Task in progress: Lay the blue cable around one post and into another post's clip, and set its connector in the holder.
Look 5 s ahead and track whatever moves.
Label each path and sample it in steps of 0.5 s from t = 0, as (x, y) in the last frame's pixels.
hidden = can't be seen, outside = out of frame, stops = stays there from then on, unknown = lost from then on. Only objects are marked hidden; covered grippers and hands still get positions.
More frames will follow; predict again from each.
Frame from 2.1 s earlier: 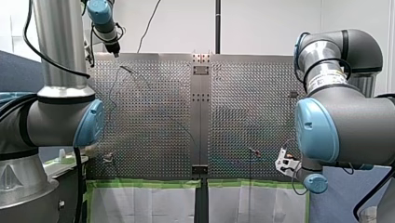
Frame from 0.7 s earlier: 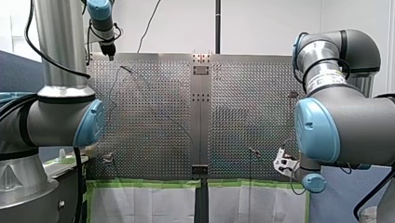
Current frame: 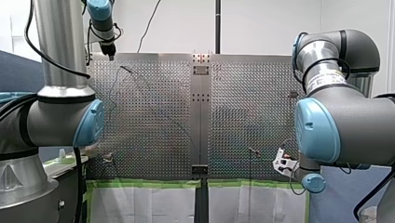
robot's left gripper: (109, 55) (112, 51) (121, 43) (137, 32) (158, 39) (171, 58) (185, 83) (188, 108) (187, 117) (199, 118) (202, 126)

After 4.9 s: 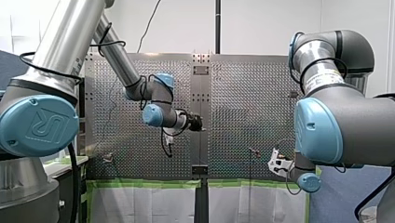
robot's left gripper: (202, 125) (202, 134) (206, 132) (208, 140) (217, 148) (220, 163) (219, 180) (227, 174) (223, 167) (220, 175) (215, 169)

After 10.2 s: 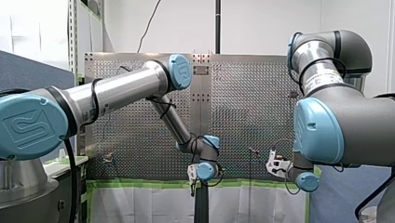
thin blue cable: (167, 120) (167, 120) (167, 119) (168, 118) (168, 118) (168, 118) (169, 118) (169, 118) (171, 117) (173, 116) (175, 116)
robot's left gripper: (216, 169) (216, 170) (218, 167) (219, 166) (219, 166) (219, 166) (219, 166) (223, 167) (229, 163) (232, 162) (234, 156)
robot's right gripper: (279, 162) (279, 162) (280, 161) (281, 161) (281, 162) (281, 162) (281, 162) (283, 162) (288, 164) (295, 166) (298, 165)

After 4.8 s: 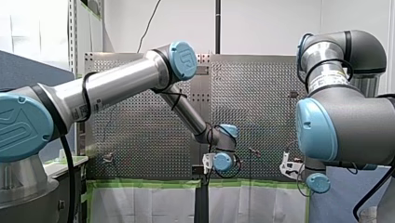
robot's left gripper: (233, 160) (236, 156) (240, 157) (244, 158) (241, 160) (240, 159) (239, 159) (239, 157) stops

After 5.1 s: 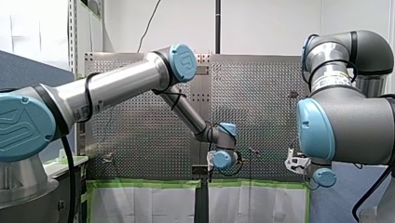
robot's right gripper: (300, 159) (300, 159) (300, 159) (300, 158) (300, 157) (300, 157) (300, 156) (300, 155) (300, 155) (294, 155) (292, 155)

